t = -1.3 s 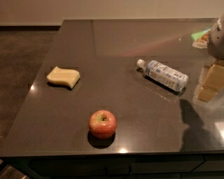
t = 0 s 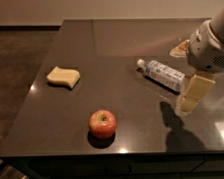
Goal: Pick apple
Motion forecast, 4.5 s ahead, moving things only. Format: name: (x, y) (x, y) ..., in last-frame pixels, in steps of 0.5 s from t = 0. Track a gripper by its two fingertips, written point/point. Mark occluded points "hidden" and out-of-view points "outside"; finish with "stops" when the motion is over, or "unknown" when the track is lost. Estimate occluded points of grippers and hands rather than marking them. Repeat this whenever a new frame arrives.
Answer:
red apple: (103, 124) (103, 124) (103, 124) (103, 124) (103, 124) (103, 123) (104, 121) (107, 116) (112, 104) (115, 95)
robot gripper: (170, 54)/(179, 114) (141, 69)/(154, 130) (119, 81)/(135, 142) (108, 89)/(125, 150) (98, 96)/(116, 158) (98, 100)/(111, 150) (97, 104)/(106, 142) (98, 103)/(104, 132) (102, 92)/(110, 120) (105, 84)/(113, 112)

